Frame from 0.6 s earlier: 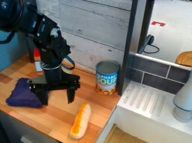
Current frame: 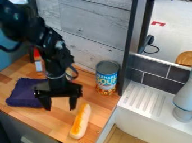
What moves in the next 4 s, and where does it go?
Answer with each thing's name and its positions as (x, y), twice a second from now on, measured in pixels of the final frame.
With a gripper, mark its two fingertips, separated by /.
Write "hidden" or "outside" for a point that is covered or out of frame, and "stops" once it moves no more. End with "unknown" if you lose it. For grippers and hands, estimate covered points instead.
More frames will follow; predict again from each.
toy bread loaf: (81, 121) (81, 122) (81, 122) (82, 125) (79, 122) (75, 107) (73, 90) (72, 84) (72, 80)
black robot gripper: (49, 110)/(72, 110) (60, 113)/(82, 115) (71, 115)/(92, 120) (76, 120)/(94, 125) (74, 119)/(89, 123) (70, 105)/(84, 107) (68, 89)/(82, 91) (67, 83)/(80, 85) (66, 80)/(80, 81)

